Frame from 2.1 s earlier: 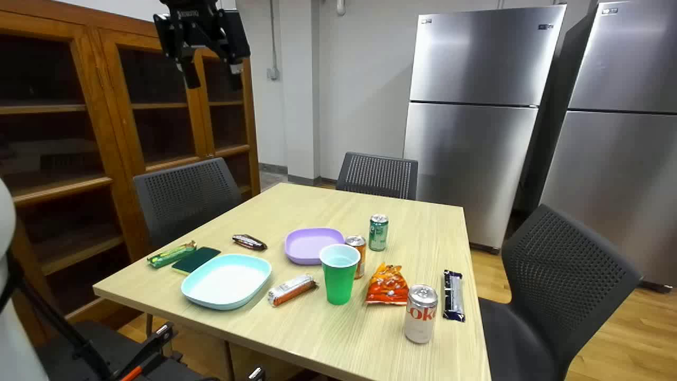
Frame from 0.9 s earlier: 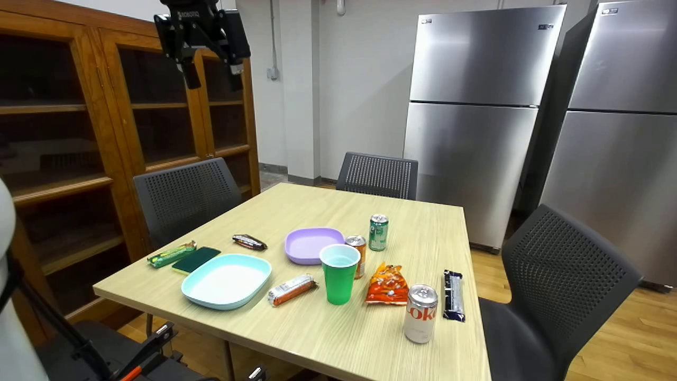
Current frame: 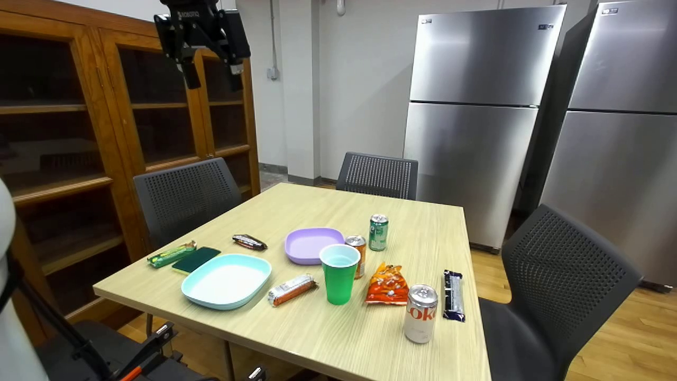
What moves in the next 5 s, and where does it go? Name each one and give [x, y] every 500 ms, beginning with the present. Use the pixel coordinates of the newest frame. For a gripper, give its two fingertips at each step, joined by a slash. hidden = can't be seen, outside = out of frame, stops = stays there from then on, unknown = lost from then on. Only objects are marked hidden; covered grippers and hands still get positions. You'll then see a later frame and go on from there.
gripper: [239, 90]/[198, 88] [240, 91]/[199, 90] [259, 107]/[223, 103] [276, 149]/[246, 140] [285, 197]/[260, 184] [287, 208]/[262, 195] [284, 219]/[261, 205] [282, 245]/[261, 230] [290, 258]/[272, 242] [296, 273]/[281, 256] [299, 288]/[284, 272]

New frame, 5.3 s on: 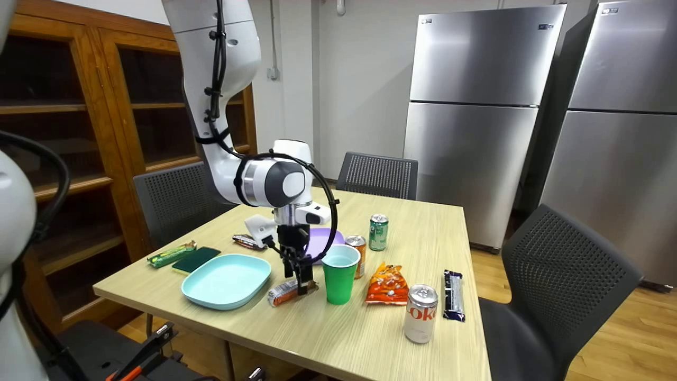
orange and white snack bar: [292, 290] [292, 290] [290, 288] [288, 286] [285, 277] [284, 268] [286, 257] [294, 243] [302, 235] [310, 234] [312, 239]
gripper: [303, 293]/[288, 277] [303, 296]/[290, 282] [298, 290]/[292, 283] [298, 289]/[291, 282] [294, 281]/[287, 274] [293, 271]/[285, 264] [292, 263]/[285, 256] [299, 248]/[292, 242] [312, 239]/[306, 233] [318, 240]/[312, 234] [319, 244]/[315, 238]

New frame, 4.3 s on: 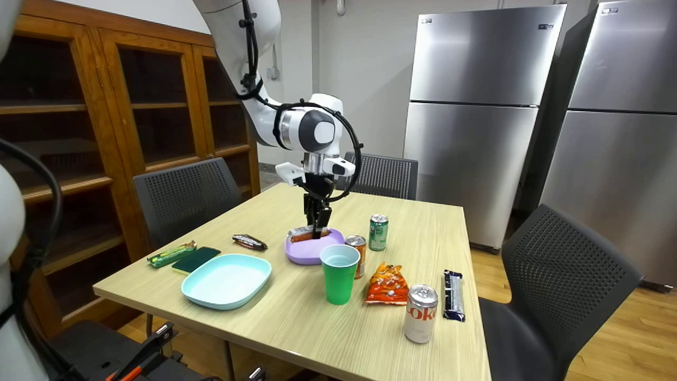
orange and white snack bar: [309, 233] [311, 237] [313, 242] [314, 244] [316, 250] stops
gripper: [317, 239]/[311, 233] [319, 243]/[314, 238] [320, 248]/[317, 242] [321, 251]/[318, 246] [323, 250]/[318, 241] [326, 235]/[317, 225] [341, 222]/[325, 215] [364, 225]/[339, 218] [366, 228]/[341, 221] stops

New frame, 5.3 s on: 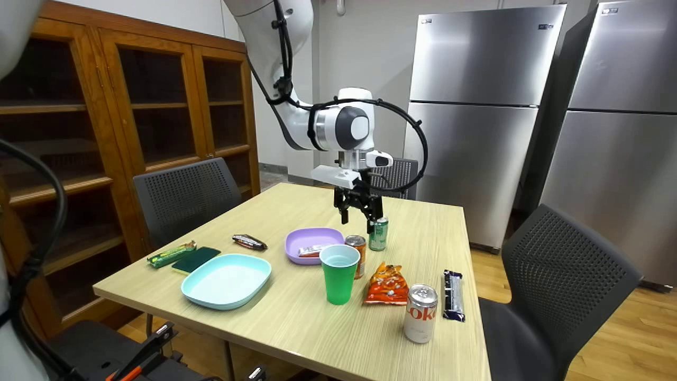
orange soda can: [354, 257] [354, 257] [354, 257] [356, 256] [357, 255] [351, 246] [339, 231] [328, 217] [302, 218] [281, 223] [268, 228]
gripper: [370, 232]/[346, 224] [374, 240]/[348, 232] [372, 251]/[346, 244] [370, 257]/[347, 250] [367, 257]/[349, 252] [379, 239]/[361, 235] [376, 216]/[357, 212] [348, 208]/[330, 205] [310, 216]/[293, 214] [290, 222]/[273, 220] [278, 226]/[259, 224]

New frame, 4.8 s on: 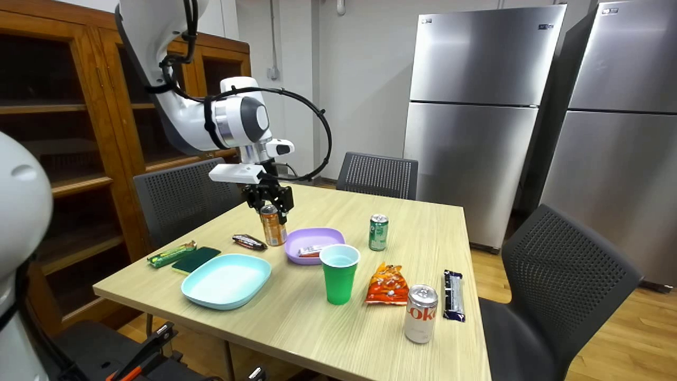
orange soda can: [273, 225] [262, 232] [251, 239] [242, 244] [228, 251] [219, 259] stops
gripper: [284, 223]/[266, 221] [269, 230]/[250, 228] [262, 236]/[243, 235] [254, 241]/[234, 240] [240, 245]/[219, 247] [230, 253]/[209, 254] [231, 253]/[207, 256] [241, 237]/[210, 240] [257, 220]/[228, 222] [265, 217]/[238, 217] [265, 217]/[239, 217]

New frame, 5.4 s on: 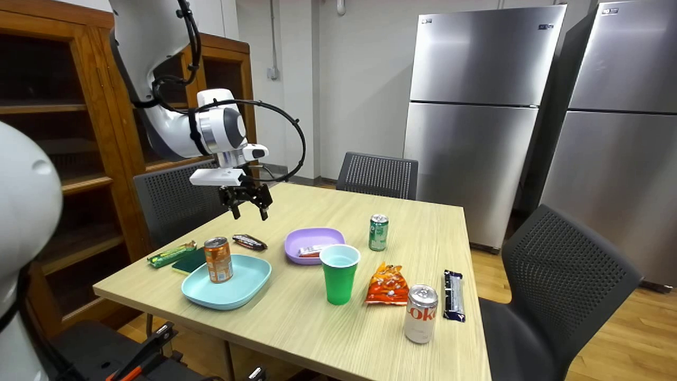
dark brown candy bar: [250, 242] [250, 242] [250, 242] [250, 242] [250, 242] [250, 242] [250, 241] [250, 239] [257, 232] [269, 223] [276, 217]
gripper: [265, 218]/[238, 218] [260, 227]/[238, 220] [256, 229]/[240, 219] [245, 234]/[239, 223] [245, 241]/[242, 229] [246, 245]/[244, 233] [246, 245]/[245, 239] [246, 244]/[246, 242] [248, 236]/[247, 234] [259, 224]/[258, 222] [283, 224]/[283, 223]

